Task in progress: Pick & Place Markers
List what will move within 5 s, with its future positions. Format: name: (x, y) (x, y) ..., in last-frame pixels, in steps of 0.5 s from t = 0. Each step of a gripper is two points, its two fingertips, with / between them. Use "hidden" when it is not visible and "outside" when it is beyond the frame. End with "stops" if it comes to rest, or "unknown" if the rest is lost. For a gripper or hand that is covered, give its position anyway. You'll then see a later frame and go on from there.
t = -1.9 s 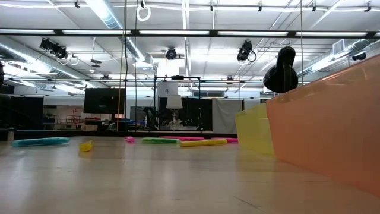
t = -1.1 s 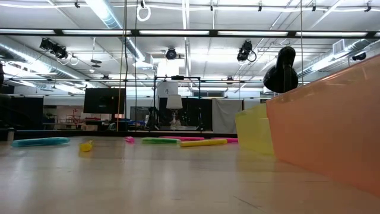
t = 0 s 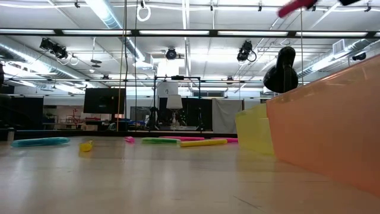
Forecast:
pink marker: (305, 2) (362, 14) hidden hidden hidden hidden hidden hidden hidden hidden hidden
robot's left gripper: outside outside outside outside outside outside outside outside outside outside (122, 13)/outside
robot's right gripper: (304, 2)/(307, 5) outside outside outside outside outside (373, 123)/outside (315, 60)/(330, 69) outside outside outside

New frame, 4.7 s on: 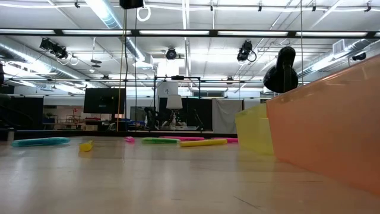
robot's left gripper: outside (91, 18)/(104, 1) (45, 31)/(57, 19) outside/(4, 64) outside outside outside outside outside outside (45, 18)/(46, 14)

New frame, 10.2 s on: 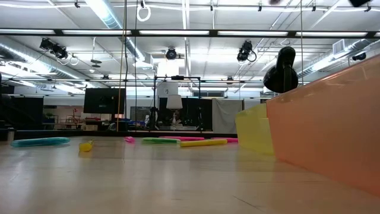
purple marker: (275, 1) (332, 7) (366, 18) (369, 48) hidden hidden hidden hidden hidden hidden hidden
robot's left gripper: outside outside outside outside outside outside outside outside outside (98, 29)/(110, 15) (59, 44)/(70, 40)
robot's right gripper: outside (359, 0)/(360, 1) outside outside outside outside outside outside outside outside outside

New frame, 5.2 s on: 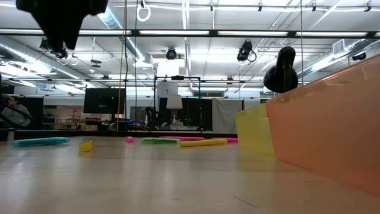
blue marker: (40, 141) (40, 141) (40, 141) (41, 141) (42, 141) (83, 91) hidden hidden hidden hidden hidden
robot's left gripper: (57, 50)/(68, 49) (34, 105)/(46, 105) (25, 140)/(39, 140) (27, 145)/(37, 145) (32, 144)/(34, 144) (68, 103)/(70, 102) (125, 17)/(127, 15) outside outside outside outside

